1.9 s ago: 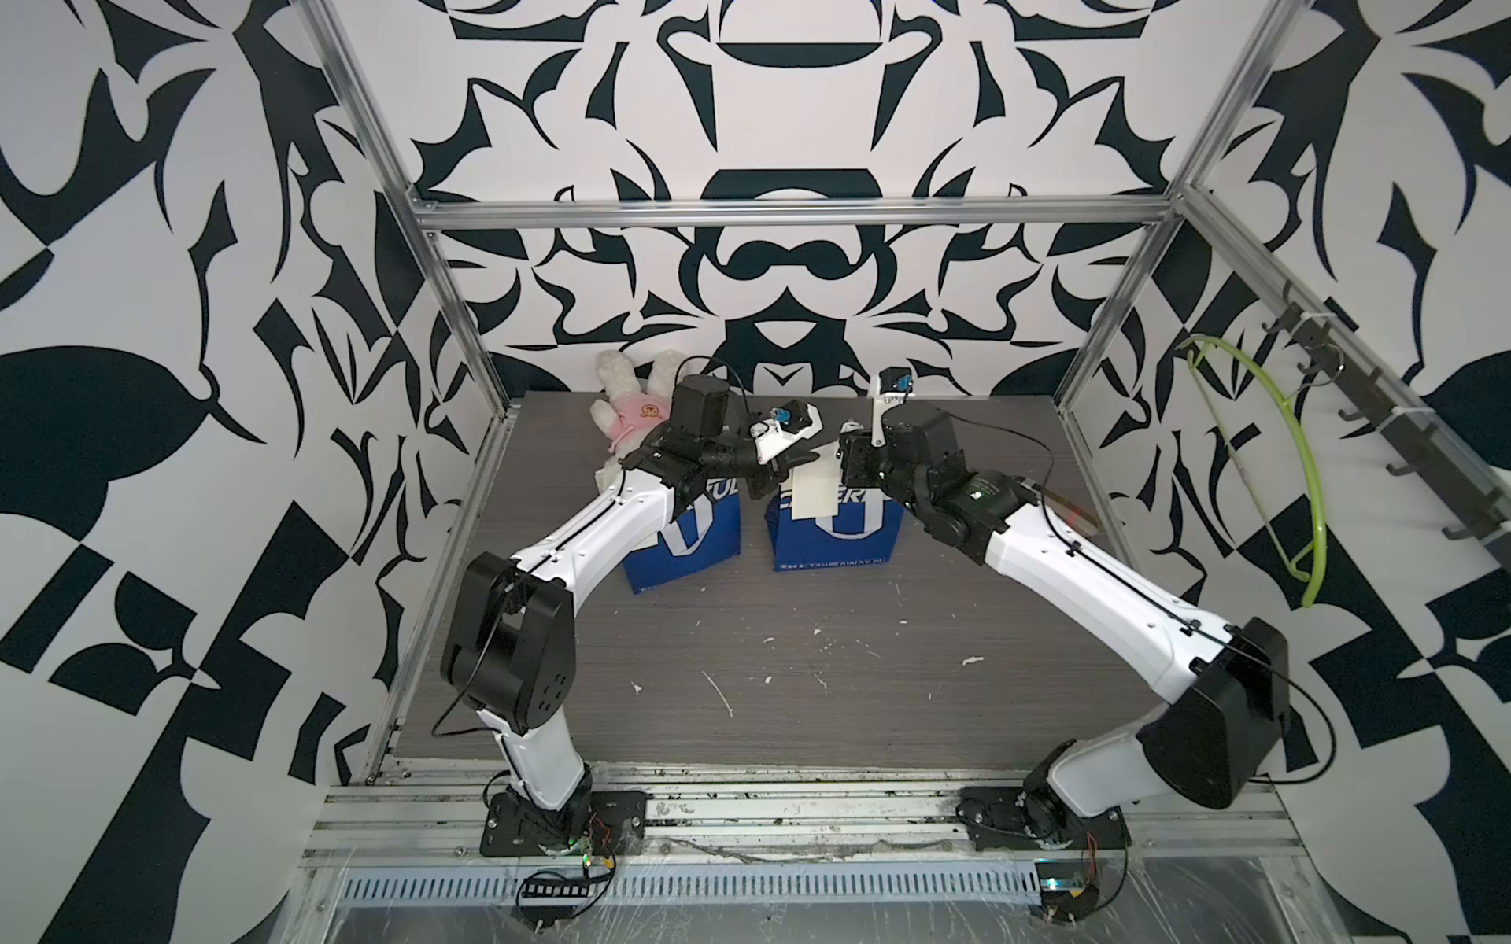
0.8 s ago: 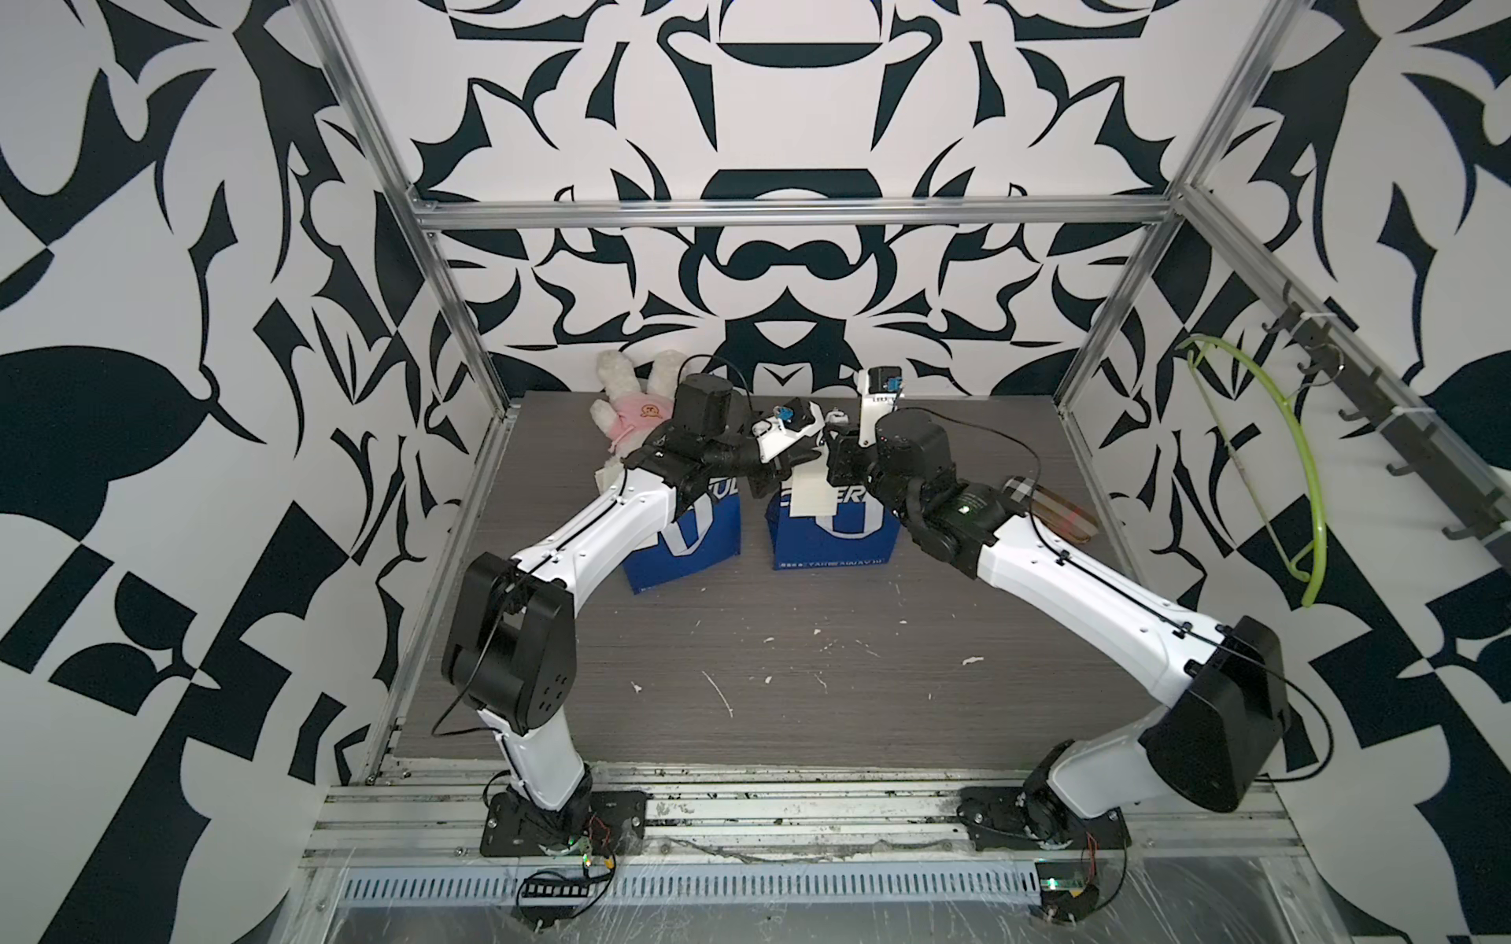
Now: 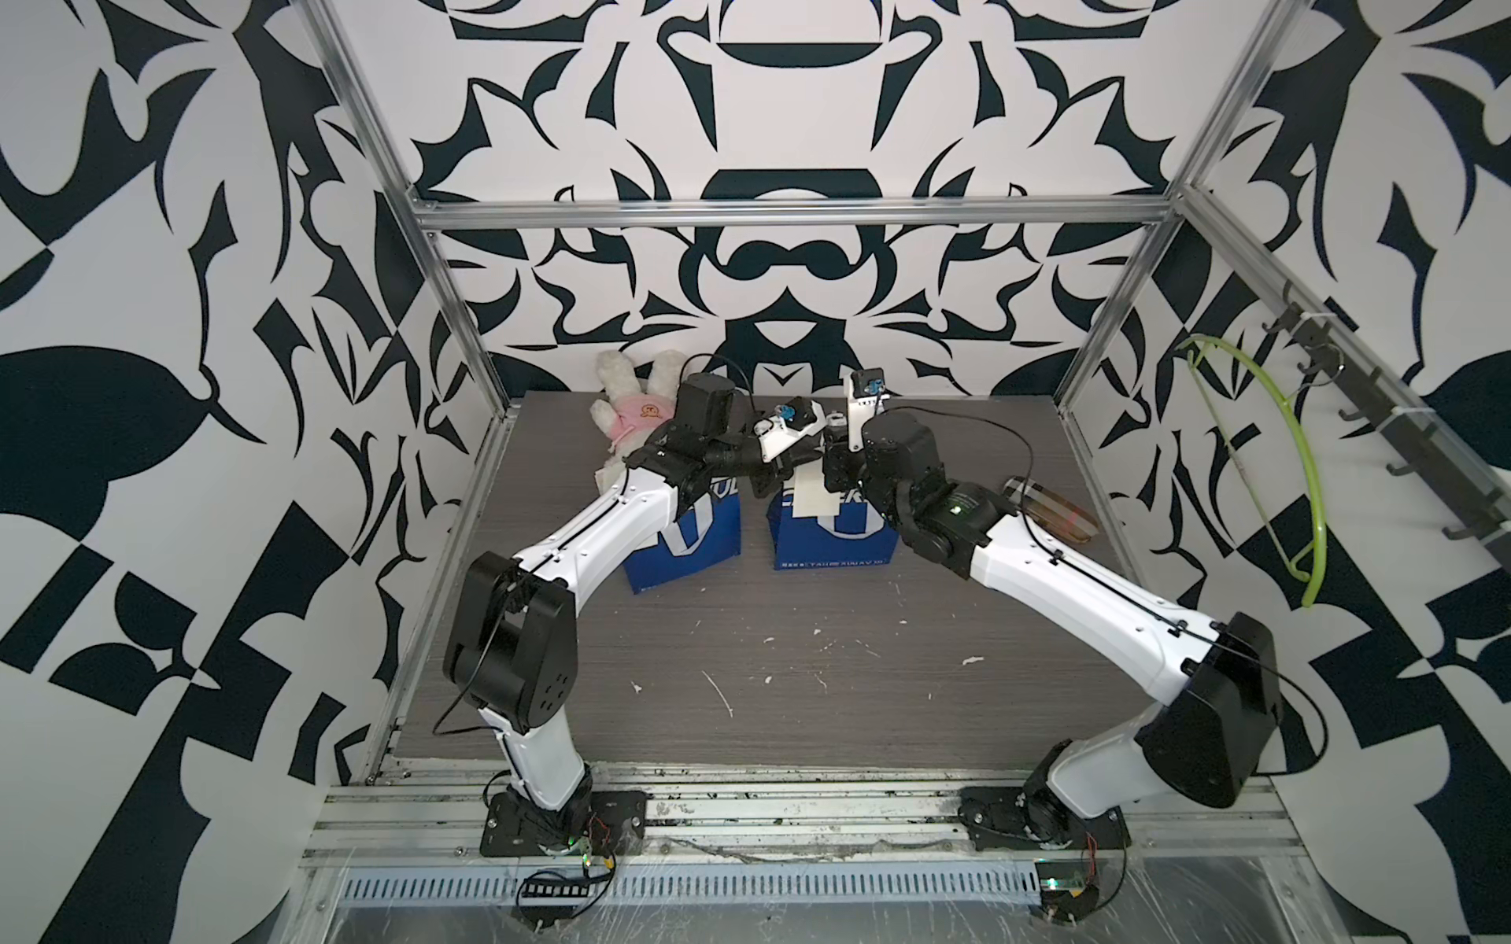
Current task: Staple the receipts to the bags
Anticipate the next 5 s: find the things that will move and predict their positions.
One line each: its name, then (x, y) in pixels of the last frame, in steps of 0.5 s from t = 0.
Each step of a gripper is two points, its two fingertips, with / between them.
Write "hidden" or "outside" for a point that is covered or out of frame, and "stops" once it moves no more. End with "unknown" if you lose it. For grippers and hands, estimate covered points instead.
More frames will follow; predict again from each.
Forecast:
small white stapler: (831, 434) (832, 438) (835, 443) (844, 449) (852, 455) (872, 420) (903, 402) (874, 436) (852, 444) stops
right gripper: (824, 439)/(829, 455) (825, 443)/(830, 459) (828, 447)/(833, 463) (837, 451)/(843, 468) (845, 455)/(852, 472) (871, 417)/(870, 435) (906, 397)/(901, 418) (876, 432)/(872, 450) (851, 439)/(850, 459) stops

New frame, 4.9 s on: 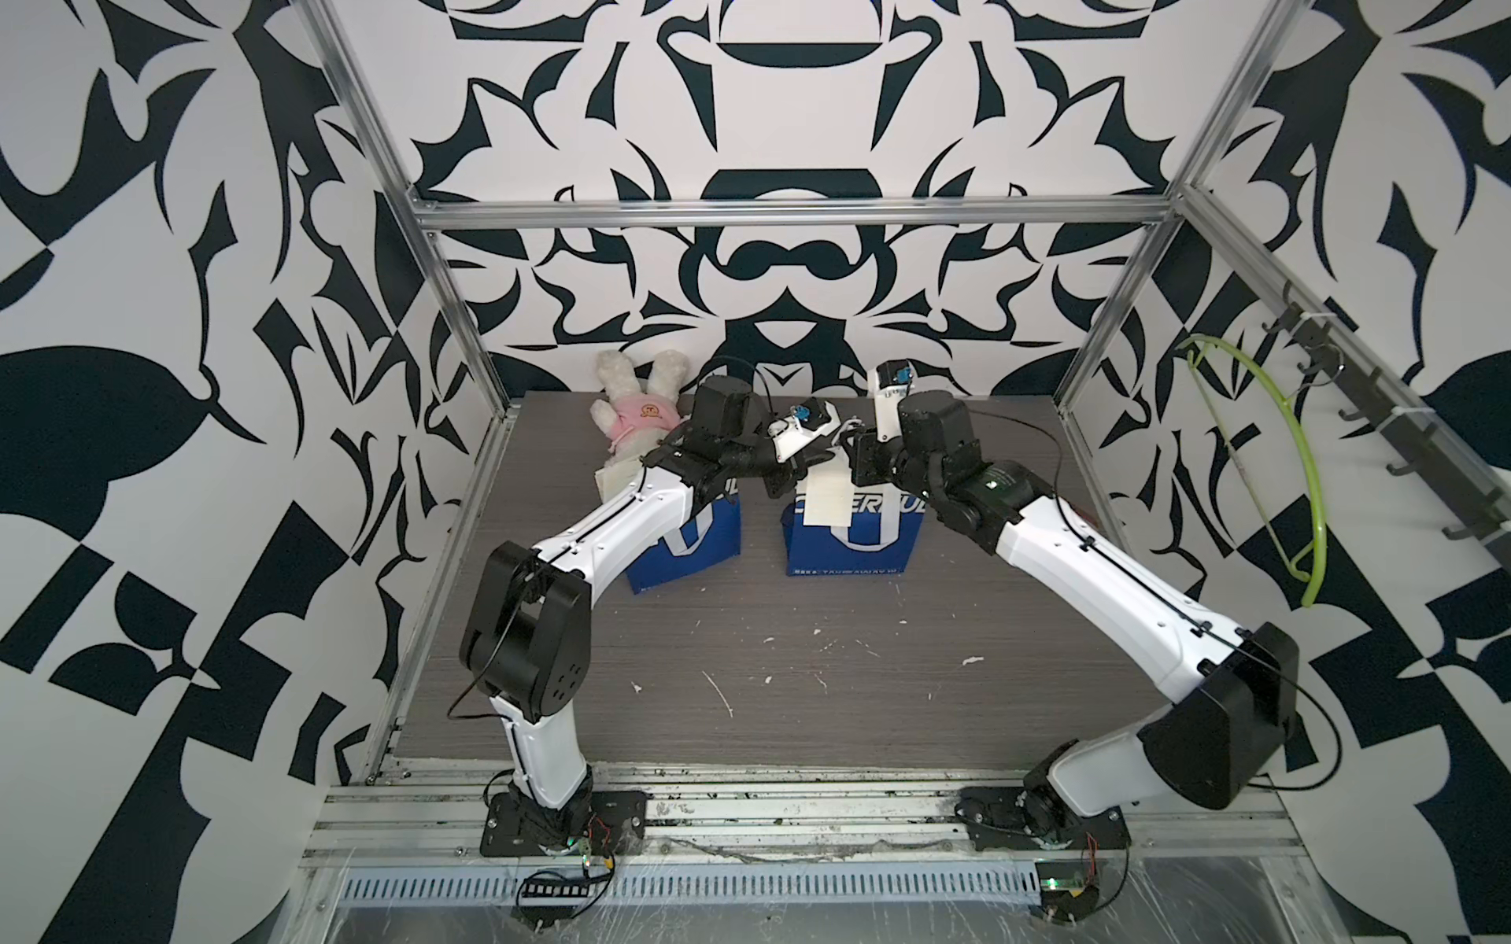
small white stapler: (852, 439) (852, 444) (855, 448) (855, 466) (854, 474) (853, 474) (852, 474) stops
right gripper: (850, 437)/(850, 455) (848, 439)/(850, 458) (866, 437)/(866, 455) (866, 458)/(857, 485) (868, 467)/(858, 495) (861, 467)/(850, 494) (859, 467)/(845, 493) (859, 469)/(845, 495) (857, 461)/(845, 485) (852, 458)/(841, 481) (855, 448)/(852, 467)

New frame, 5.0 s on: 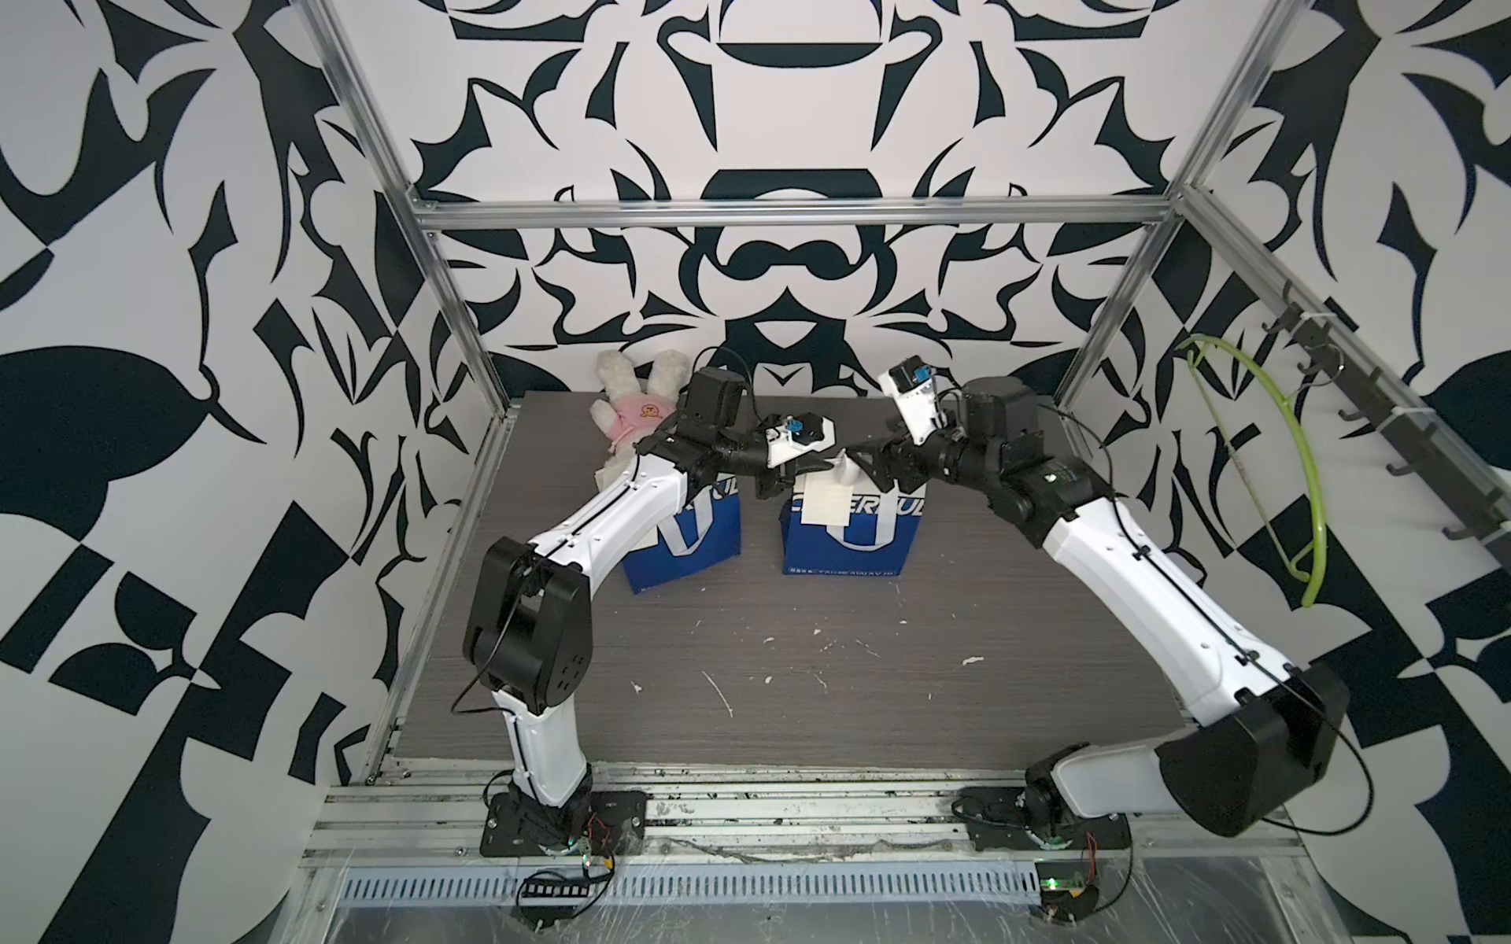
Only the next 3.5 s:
small white stapler: (850, 463) (848, 463) (850, 430) (987, 437) (973, 628) (947, 637) stops
left gripper: (833, 463)/(833, 470) (833, 463)/(833, 470) (829, 458)/(829, 465) (824, 455)/(831, 507) (819, 425)/(848, 472) (706, 460)/(732, 500) (600, 520)/(610, 549) (606, 553)/(615, 572)
right gripper: (855, 448)/(852, 467) (848, 455)/(848, 474) (852, 427)/(850, 446) (987, 432)/(982, 453) (968, 614)/(985, 621) (940, 621)/(961, 625) (957, 552)/(963, 579) (963, 574)/(966, 604)

